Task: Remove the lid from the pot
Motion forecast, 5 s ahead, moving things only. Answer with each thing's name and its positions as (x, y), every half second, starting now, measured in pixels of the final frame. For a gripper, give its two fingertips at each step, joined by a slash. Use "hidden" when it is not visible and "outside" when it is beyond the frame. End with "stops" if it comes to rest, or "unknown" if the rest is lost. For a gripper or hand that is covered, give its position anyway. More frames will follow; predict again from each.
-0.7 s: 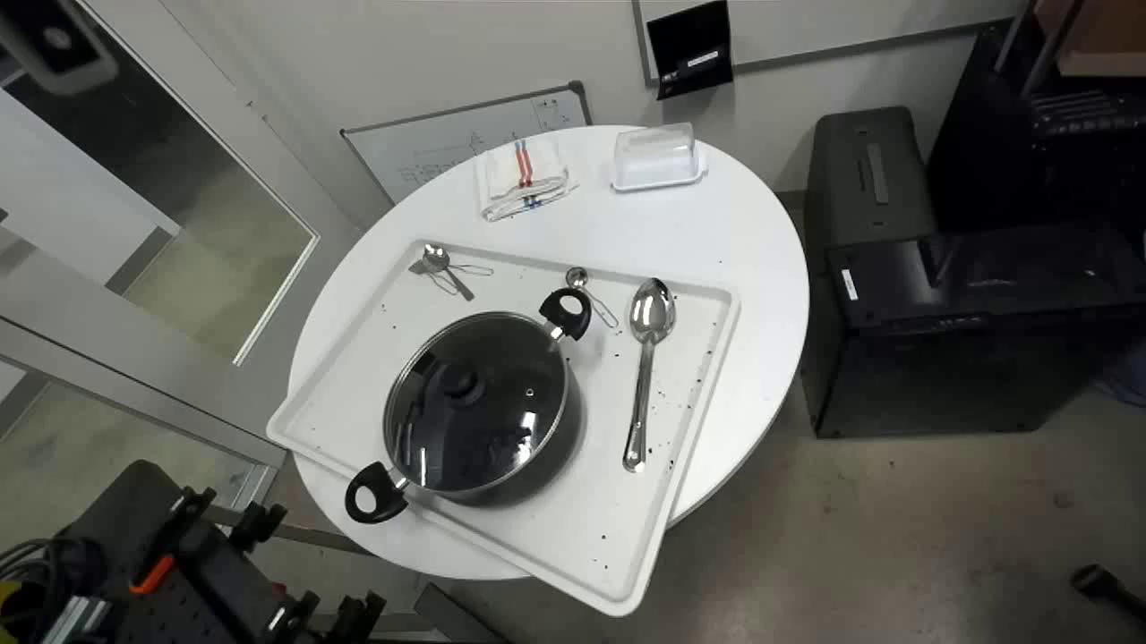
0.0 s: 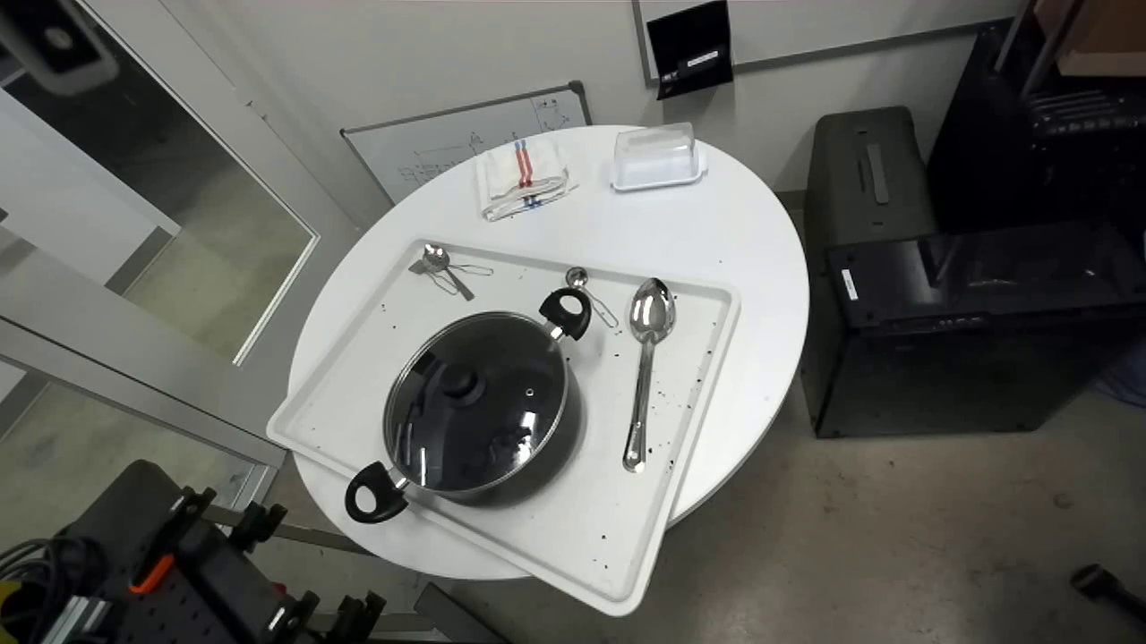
gripper: (83, 84)/(15, 62) (175, 142)/(98, 117) (298, 211)/(217, 192) (395, 262)/(319, 253) (438, 301)/(369, 297) (461, 349)/(396, 346) (474, 374)/(411, 376) (477, 383)/(414, 386) (484, 383)/(422, 385) (490, 381)/(428, 384) (485, 386)/(445, 388)

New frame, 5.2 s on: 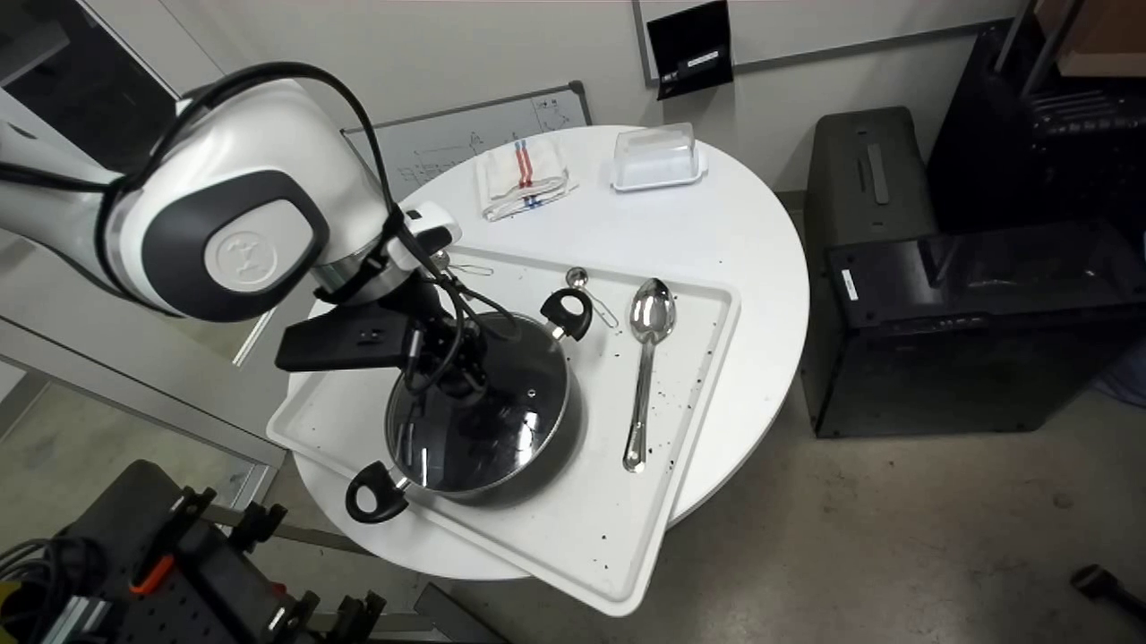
glass lid with black knob: (478, 401) (478, 399) (477, 379) (469, 360) (445, 339) (414, 321) (385, 314) (367, 325) (362, 343) (378, 367) (392, 378)
gripper: (482, 387)/(449, 388) (482, 387)/(450, 388) (480, 370)/(447, 372) (474, 341)/(442, 347) (448, 319)/(417, 330) (411, 293)/(383, 310) (384, 289)/(359, 309) (359, 297)/(337, 319) (359, 318)/(337, 340) (376, 347)/(356, 369) (390, 355)/(372, 378)

